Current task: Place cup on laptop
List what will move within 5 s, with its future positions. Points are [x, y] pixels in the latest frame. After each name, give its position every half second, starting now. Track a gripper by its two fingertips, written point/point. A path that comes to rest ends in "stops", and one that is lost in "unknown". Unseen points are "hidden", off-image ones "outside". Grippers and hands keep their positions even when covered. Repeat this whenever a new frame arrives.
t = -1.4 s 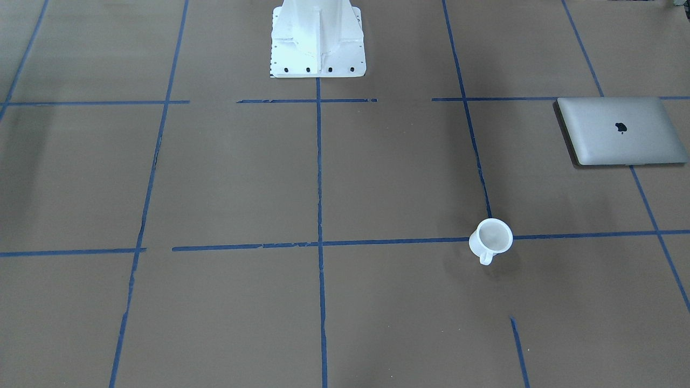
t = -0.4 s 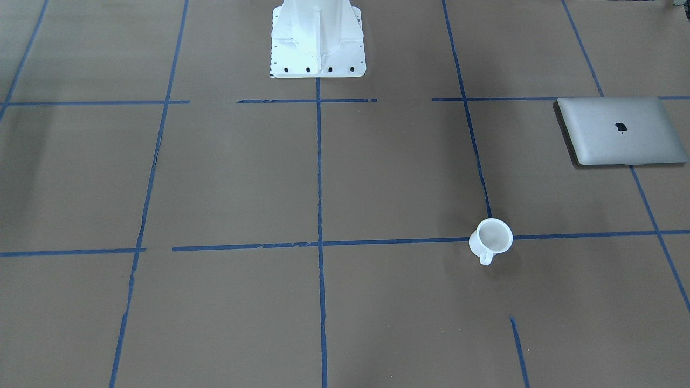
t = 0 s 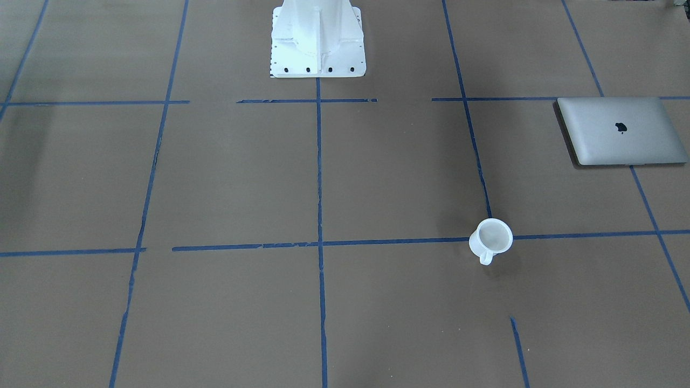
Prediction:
white cup: [491, 240] [491, 240] [491, 240] [491, 240] [491, 240] [491, 240] [511, 227] [546, 204] [582, 180] [608, 157] [633, 134]
robot's left gripper: outside [651, 167]/[611, 163] [547, 210]/[505, 205] [513, 254]/[471, 248] [505, 263]/[467, 257] [500, 266]/[468, 260] [489, 265]/[479, 263] [507, 252]/[500, 251] [576, 205]/[569, 204] [643, 159]/[636, 159] [654, 142]/[649, 142]

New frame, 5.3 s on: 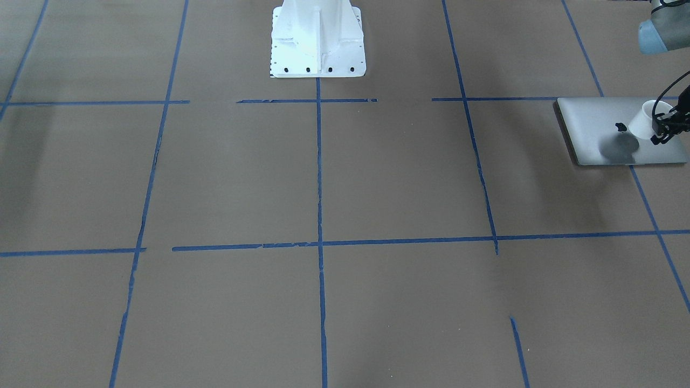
white cup: [648, 120] [646, 120] [642, 119] [635, 116] [631, 115] stops
robot's left gripper: [659, 143]/[653, 144] [657, 143]/[651, 144] [648, 140]/[642, 141] [639, 137]/[634, 137] [637, 137]/[631, 137] [643, 136]/[626, 136] [652, 131]/[620, 129] [686, 114]/[649, 110] outside outside outside

